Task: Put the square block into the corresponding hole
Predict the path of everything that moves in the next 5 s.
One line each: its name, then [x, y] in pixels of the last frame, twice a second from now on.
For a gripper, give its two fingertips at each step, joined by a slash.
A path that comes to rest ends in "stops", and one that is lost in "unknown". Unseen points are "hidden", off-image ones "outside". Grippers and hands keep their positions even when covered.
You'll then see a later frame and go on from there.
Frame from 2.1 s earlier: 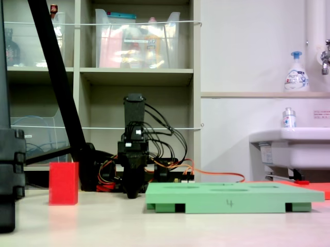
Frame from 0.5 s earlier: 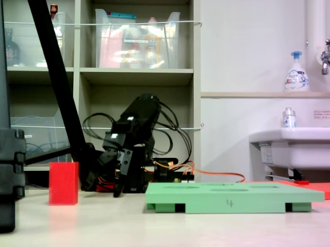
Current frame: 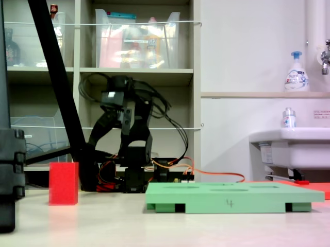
red square block: [64, 184] [64, 184] [67, 184] [71, 183] [74, 182] [76, 179] [90, 167] [169, 133] [230, 132] [241, 153] [246, 158]
gripper: [117, 167]/[122, 162] [106, 145]/[115, 143] [99, 158]/[102, 165] [97, 166]/[97, 178] [97, 176]/[96, 185] [97, 177]/[96, 185] [104, 165]/[110, 169] [145, 142]/[169, 139] [200, 142]/[226, 140] [215, 158]/[239, 158] [219, 165]/[243, 164]

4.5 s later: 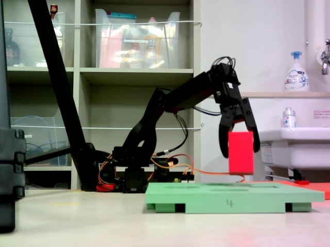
red square block: [241, 153] [246, 158] [252, 164] [262, 164] [265, 172] [266, 180] [264, 180] [263, 181] [262, 182] [264, 182] [265, 183]
gripper: [215, 158]/[239, 158] [219, 165]/[243, 164] [222, 170]/[246, 169] [232, 176]/[257, 173] [235, 179]/[259, 177] [233, 195]/[259, 193] [215, 192]/[262, 188] [209, 177]/[256, 174] [201, 148]/[248, 143] [150, 126]/[183, 116] [124, 134]/[127, 124]

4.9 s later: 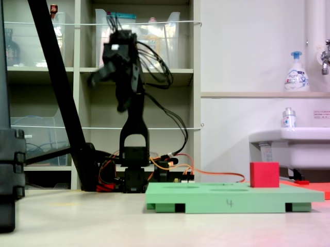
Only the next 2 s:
gripper: [120, 123]/[126, 107] [128, 179]/[131, 167] [134, 220]/[135, 202] stops

